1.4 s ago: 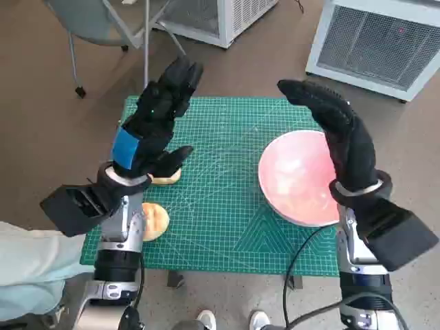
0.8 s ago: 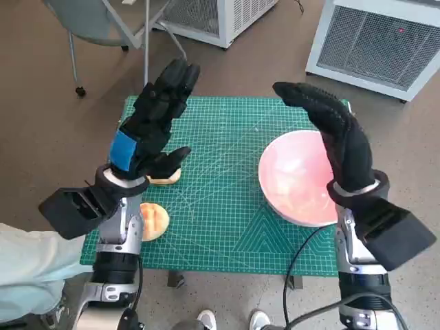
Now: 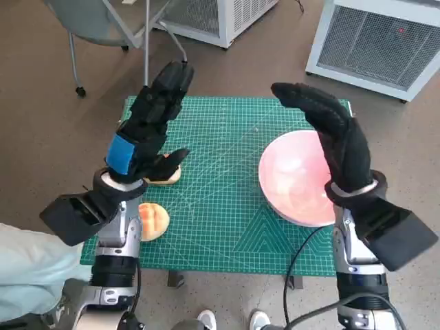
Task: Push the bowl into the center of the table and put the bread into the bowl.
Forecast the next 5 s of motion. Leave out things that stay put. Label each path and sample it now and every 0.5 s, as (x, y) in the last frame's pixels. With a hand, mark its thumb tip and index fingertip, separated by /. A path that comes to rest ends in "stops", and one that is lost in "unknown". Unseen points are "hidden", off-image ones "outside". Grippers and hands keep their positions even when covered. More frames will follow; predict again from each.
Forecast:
pink bowl: (311, 177) (311, 177) (311, 177) (311, 177) (309, 178) (298, 176) (281, 174) (265, 171) (253, 172) (248, 172) (247, 172)
left: (188, 151)/(176, 63) (185, 150)/(172, 64) (183, 149)/(167, 65) (181, 149)/(165, 66) (178, 149)/(162, 66) (174, 150)/(156, 67) (168, 152)/(149, 68) (163, 153)/(142, 69) (160, 156)/(138, 72) stops
right: (353, 120)/(273, 87) (389, 136)/(328, 104) (426, 153)/(383, 121) (432, 165)/(393, 138) (413, 162)/(372, 141) (392, 150)/(354, 133) (373, 138)/(338, 124) (353, 125)/(323, 115) (339, 123)/(309, 116) (328, 120)/(300, 116) (340, 109)/(308, 101)

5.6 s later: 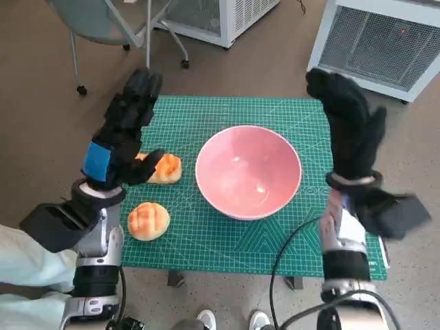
oblong striped bread: (155, 169) (155, 169) (155, 169) (155, 169) (155, 169) (155, 169) (155, 169) (156, 168) (156, 164) (159, 143) (181, 128)
left: (164, 151)/(142, 69) (161, 150)/(149, 69) (148, 165)/(151, 91) (145, 177)/(158, 109) (153, 180)/(174, 124) (155, 181)/(177, 133) (159, 186)/(174, 144) (159, 184)/(173, 147) (160, 180)/(172, 146) (163, 159)/(176, 126) (180, 145)/(201, 109)
right: (382, 108)/(313, 71) (399, 153)/(311, 100) (396, 155)/(309, 104) (395, 154)/(309, 104) (393, 151)/(308, 104) (392, 150)/(307, 103) (397, 150)/(309, 103) (396, 153)/(308, 105) (396, 155)/(307, 108) stops

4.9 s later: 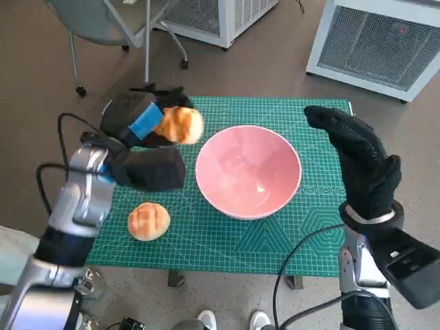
oblong striped bread: (173, 125) (217, 140) (238, 168) (247, 182) (241, 185) stops
left: (173, 142)/(192, 106) (209, 156)/(240, 120) (227, 180)/(262, 152) (234, 195)/(272, 166) (231, 196)/(276, 152) (217, 194)/(262, 130) (169, 205)/(208, 133) (133, 224)/(170, 154) (127, 240)/(164, 176) (132, 245)/(167, 188) (137, 239)/(166, 192)
right: (395, 157)/(307, 109) (394, 159)/(306, 112) (394, 161)/(307, 115) (396, 162)/(307, 115) (394, 164)/(307, 119) (392, 166)/(305, 121) (395, 163)/(306, 119) (396, 161)/(307, 116) (398, 158)/(308, 114) (402, 157)/(310, 113) (404, 157)/(311, 113)

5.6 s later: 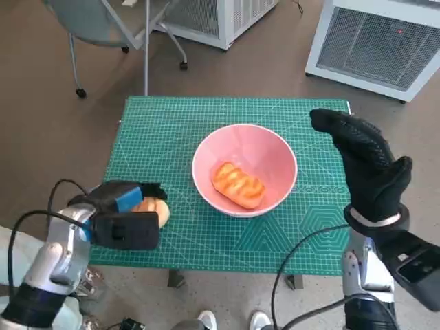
round bread bun: (149, 214) (148, 215) (144, 202) (161, 149) (194, 135) (239, 147) (263, 155) (257, 157) (251, 159) (247, 160) (247, 160)
left: (142, 232)/(166, 197) (142, 232)/(165, 201) (137, 217)/(161, 188) (156, 168)/(175, 131) (188, 154)/(209, 117) (229, 164)/(258, 132) (251, 170)/(285, 135) (248, 170)/(282, 122) (244, 171)/(278, 108) (234, 164)/(264, 80) (233, 132)/(226, 32)
right: (407, 158)/(312, 113) (406, 158)/(311, 113) (408, 159)/(311, 115) (401, 159)/(307, 117) (395, 161)/(303, 120) (390, 162)/(299, 124) (389, 163)/(299, 125) (393, 162)/(304, 121) (398, 161)/(309, 118) (402, 157)/(313, 111) (414, 133)/(320, 84)

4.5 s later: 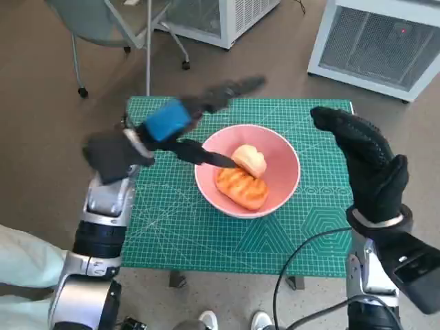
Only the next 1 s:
left: (234, 164)/(264, 80) (233, 132)/(226, 32) (224, 127)/(217, 30)
right: (402, 157)/(313, 111) (414, 133)/(320, 84) (413, 118)/(321, 69)

